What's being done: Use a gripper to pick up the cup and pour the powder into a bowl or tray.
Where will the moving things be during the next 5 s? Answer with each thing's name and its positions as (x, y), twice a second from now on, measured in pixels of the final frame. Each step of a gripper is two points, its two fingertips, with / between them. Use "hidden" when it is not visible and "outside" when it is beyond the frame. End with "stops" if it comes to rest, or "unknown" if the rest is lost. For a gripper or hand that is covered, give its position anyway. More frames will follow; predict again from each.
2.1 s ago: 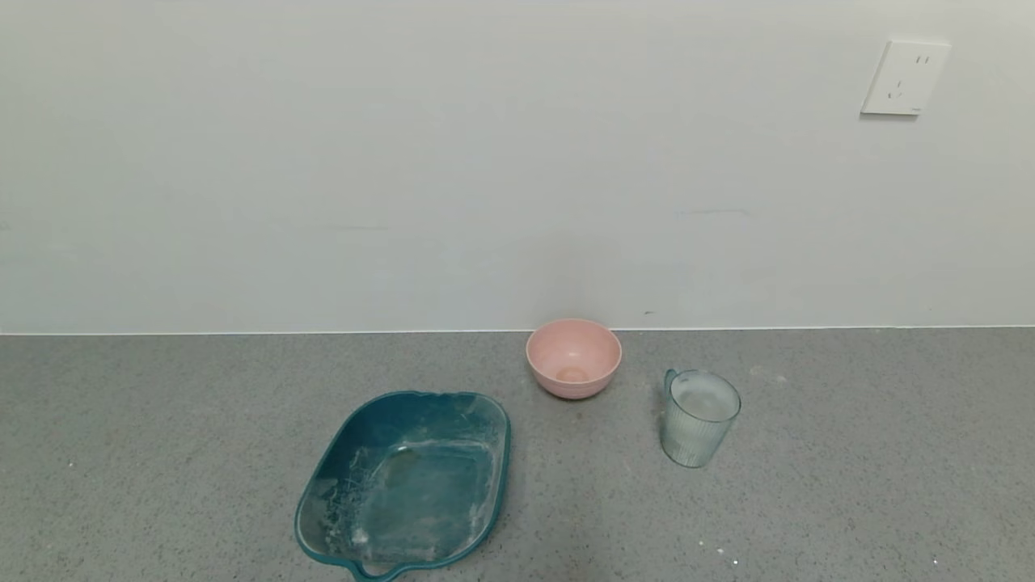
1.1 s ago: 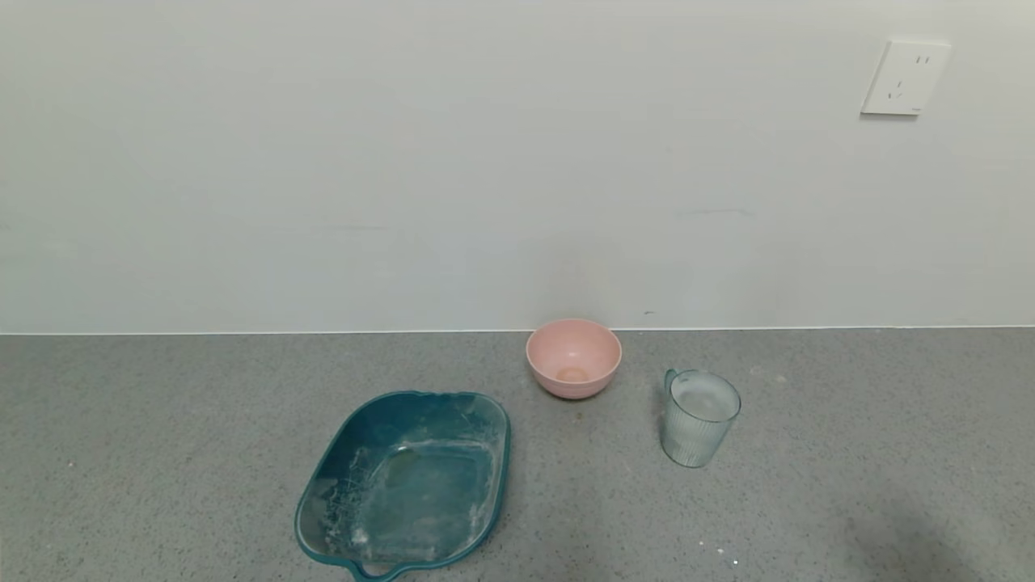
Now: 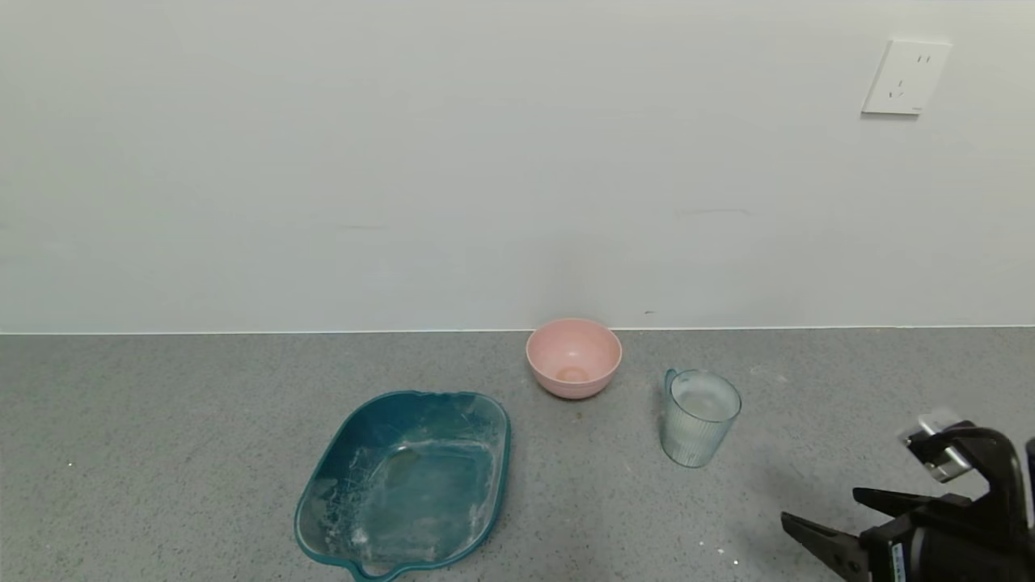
robot's right gripper: (797, 518)/(867, 491) (732, 510)/(797, 485) (706, 486)/(770, 466) (693, 478)/(755, 457) (683, 447)/(744, 428) (672, 432)/(731, 414) (662, 424)/(721, 407) (660, 422)/(718, 405) (659, 420)/(717, 403) (665, 419)/(711, 405) (669, 416)/(715, 403)

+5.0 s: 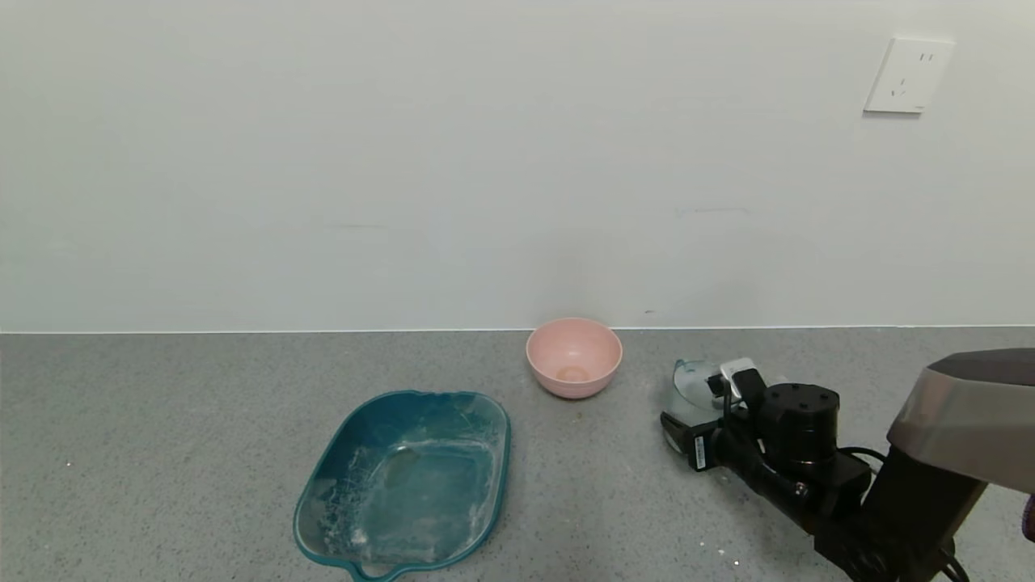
clear glass cup with powder: (705, 407) (712, 383) (713, 337) (697, 314) (674, 308) (649, 303) (629, 308) (620, 310) (615, 318) (616, 316) (620, 310)
robot's right gripper: (669, 416)/(715, 403) (680, 396)/(728, 383) (682, 345)/(730, 329) (672, 324)/(717, 297) (658, 333)/(695, 296) (638, 327)/(665, 285) (635, 324)/(652, 278) (632, 328)/(639, 281) (631, 333)/(630, 287) (640, 328)/(630, 282) (646, 318)/(631, 273)

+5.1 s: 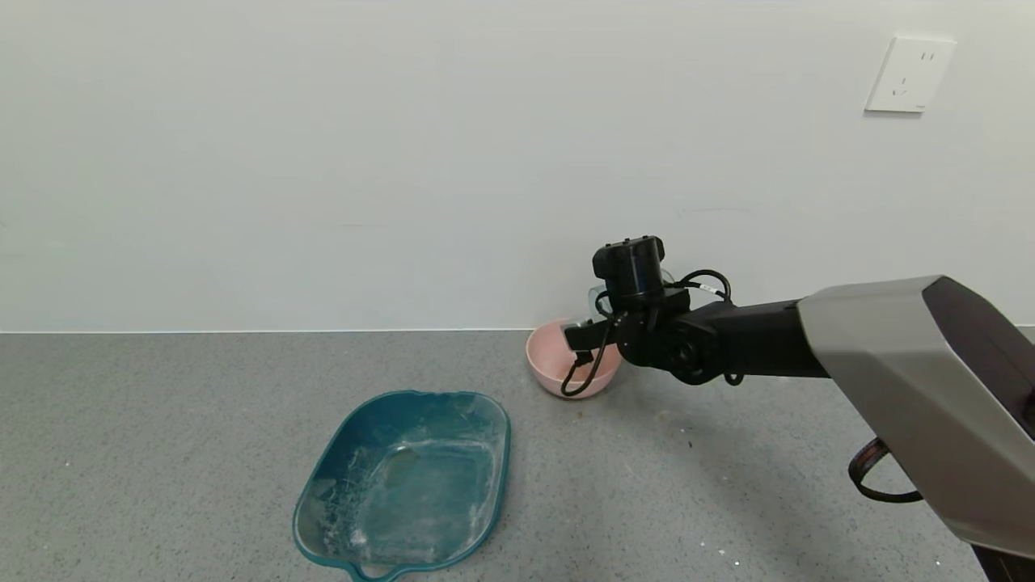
clear glass cup with powder: (621, 309) (623, 306) (623, 306) (623, 305) (623, 305) (623, 304) (627, 312) (631, 319) (640, 325) (684, 335) (716, 347)
robot's right gripper: (645, 318)/(630, 273) (649, 316)/(631, 272) (652, 318)/(632, 274) (654, 317)/(632, 273) (654, 316)/(633, 273) (650, 316)/(634, 271) (643, 339)/(638, 291) (636, 341)/(646, 293) (647, 353)/(677, 307) (674, 366)/(727, 339) (691, 354)/(752, 349)

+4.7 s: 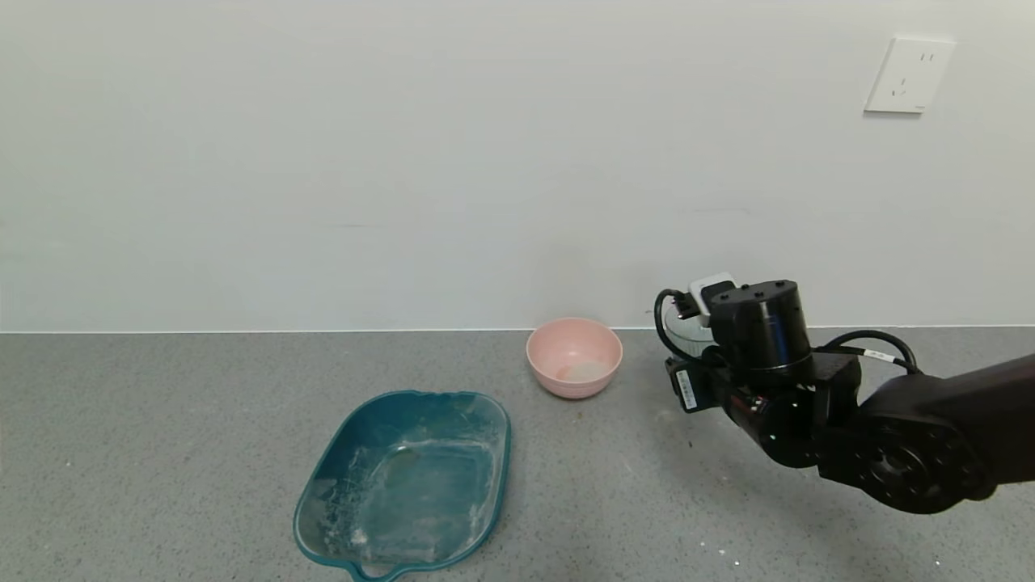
clear glass cup with powder: (702, 344) (729, 349) (737, 348) (735, 359) (732, 371) (729, 377) stops
robot's right gripper: (680, 360)/(739, 344) (694, 351)/(754, 352) (704, 347)/(760, 350) (705, 359)/(757, 363) (702, 376)/(751, 378) (701, 380)/(750, 382) (694, 381)/(751, 383) (702, 397)/(763, 396) (744, 408)/(816, 404) (860, 429)/(951, 416) outside

